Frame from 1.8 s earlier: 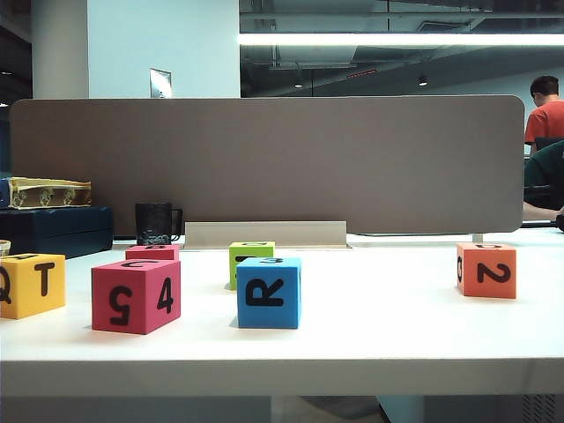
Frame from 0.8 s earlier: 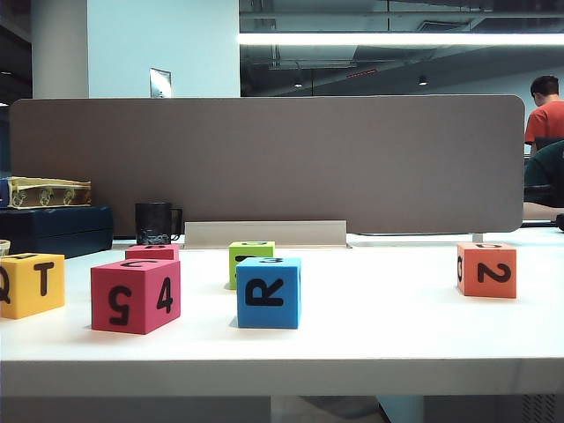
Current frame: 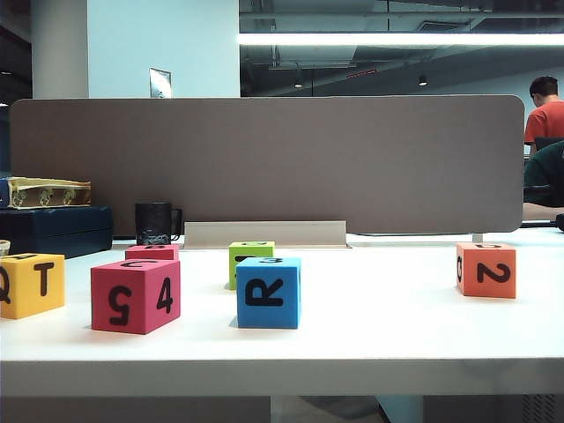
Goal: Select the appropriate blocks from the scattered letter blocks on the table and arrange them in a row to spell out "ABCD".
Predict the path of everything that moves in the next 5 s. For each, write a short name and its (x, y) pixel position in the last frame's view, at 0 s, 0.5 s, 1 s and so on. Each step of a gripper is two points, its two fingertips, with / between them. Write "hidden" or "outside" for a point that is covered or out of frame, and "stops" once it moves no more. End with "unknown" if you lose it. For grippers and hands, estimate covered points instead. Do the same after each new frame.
robot's left gripper: outside outside outside outside (30, 153)/(31, 153) (76, 180)/(77, 179) (113, 200)/(128, 196) (93, 224)/(141, 211) (118, 256)/(169, 236) (99, 256)/(152, 257) (103, 261)/(158, 259)
robot's right gripper: outside outside (495, 41)/(495, 41) (403, 63)/(403, 63) (357, 84)/(357, 84) (344, 74)/(344, 74) (356, 82)/(356, 83) (365, 89)/(365, 89) (366, 90)/(367, 90) stops

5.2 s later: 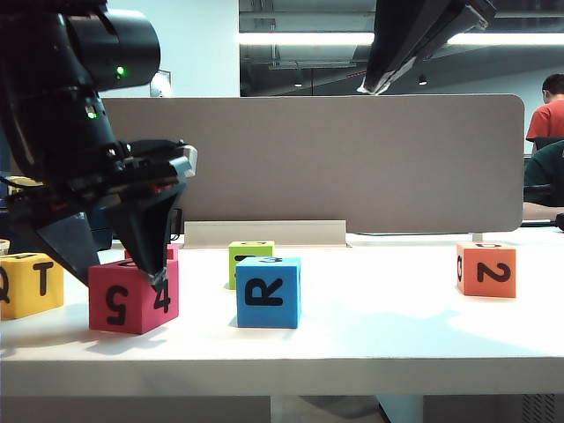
pink block marked C, 5 and 4: (135, 294) (160, 278) (189, 275) (199, 275) (203, 270) (199, 273) stops
robot's left gripper: (103, 288)/(158, 287) (129, 283)/(167, 282) (177, 277)/(215, 270) (186, 269)/(225, 261) (191, 238)/(255, 222) (156, 181)/(219, 174) (150, 26)/(153, 25) (154, 13)/(155, 12) (156, 5)/(157, 4) outside outside
robot's right gripper: (370, 92)/(370, 92) (373, 93)/(373, 94) (377, 96)/(378, 96) (380, 97)/(380, 97) (380, 97)/(381, 97) (378, 108)/(379, 108) (339, 184)/(340, 184) (263, 217)/(329, 237) (232, 229)/(296, 248) (232, 268)/(296, 279) (238, 280)/(303, 290)

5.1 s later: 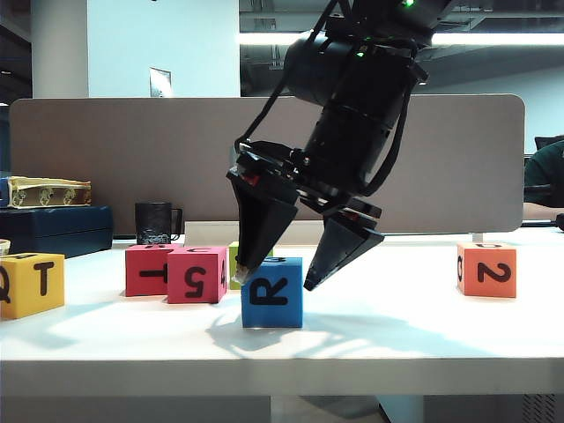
blue block marked R: (272, 292) (269, 284) (320, 267) (355, 238) (362, 224) (367, 258) stops
robot's left gripper: outside outside outside outside (152, 3)/(153, 3) (152, 3)/(153, 3) (146, 6)/(146, 6) (156, 35)/(157, 35) (115, 118)/(116, 118) (131, 166)/(155, 164) (156, 196)/(180, 195)
robot's right gripper: (238, 281)/(304, 290) (257, 278)/(291, 281) (309, 266)/(340, 264) (344, 238)/(373, 237) (354, 221)/(388, 220) (344, 214)/(392, 215) (362, 147)/(383, 150) (380, 159)/(383, 160) (367, 168)/(368, 169) (348, 165)/(348, 165) (346, 165)/(347, 165)

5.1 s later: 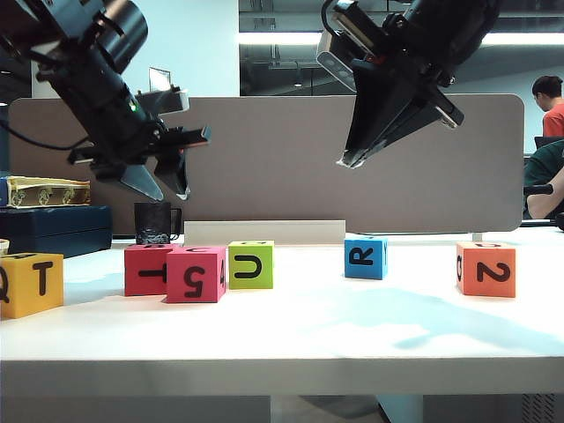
robot's left gripper: (164, 198)/(186, 197) (172, 213)/(172, 213) (165, 227)/(166, 227) (171, 245)/(172, 245) (167, 245)/(168, 245) (169, 233)/(170, 233) (154, 248)/(155, 248) (157, 252)/(158, 252) (162, 250)/(163, 250) (136, 161)/(141, 162) (70, 153)/(86, 157)
robot's right gripper: (346, 165)/(347, 165) (350, 167)/(350, 167) (332, 162)/(333, 162) (324, 159)/(324, 159) (323, 158)/(323, 159) (320, 156)/(320, 156) (322, 158)/(322, 158) (323, 158)/(323, 158) (322, 158)/(323, 158) (322, 158)/(322, 158) (298, 149)/(298, 150)

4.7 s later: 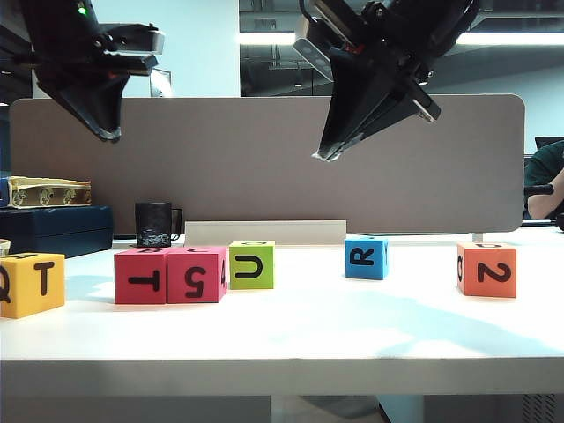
yellow block marked Q and T: (22, 285) (22, 285) (22, 285) (24, 284) (28, 282) (64, 270) (80, 267) (89, 267) (92, 271) (95, 275) (95, 275)
robot's left gripper: (108, 139)/(116, 141) (11, 179)/(50, 189) outside/(50, 254) outside/(58, 274) (14, 265)/(50, 270) (50, 256)/(85, 255) (67, 255)/(103, 251) (67, 256)/(113, 250) (71, 254)/(115, 247) (75, 228)/(118, 223) (49, 235)/(59, 236)
robot's right gripper: (322, 158)/(322, 158) (261, 138)/(262, 138) (243, 114)/(243, 114) (243, 113)/(243, 113) (245, 115)/(245, 115) (245, 115)/(245, 115) (245, 115)/(245, 116) (246, 116)/(246, 116) (246, 116)/(247, 116) (249, 119)/(249, 119) (250, 119)/(250, 120)

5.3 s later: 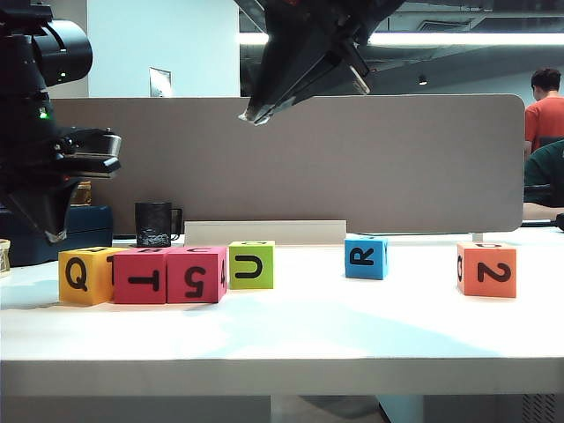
orange block marked 2: (486, 270) (486, 270) (486, 270) (486, 270) (486, 270) (486, 270) (486, 270) (486, 270) (486, 270) (477, 269) (443, 266)
robot's left gripper: (54, 241)/(59, 242) (66, 253)/(67, 253) (29, 262)/(30, 263) (61, 210)/(62, 210) (112, 169)/(113, 168) (134, 139)/(135, 138) (137, 123)/(138, 122) (138, 122)/(139, 121) stops
robot's right gripper: (250, 119)/(250, 120) (250, 119)/(250, 120) (252, 121)/(252, 122) (293, 138)/(293, 138) (361, 154)/(361, 154) (419, 163)/(420, 163) (460, 211)/(460, 211) (449, 227)/(502, 227) (458, 235)/(523, 235) (460, 275)/(515, 277) (407, 264)/(443, 273)

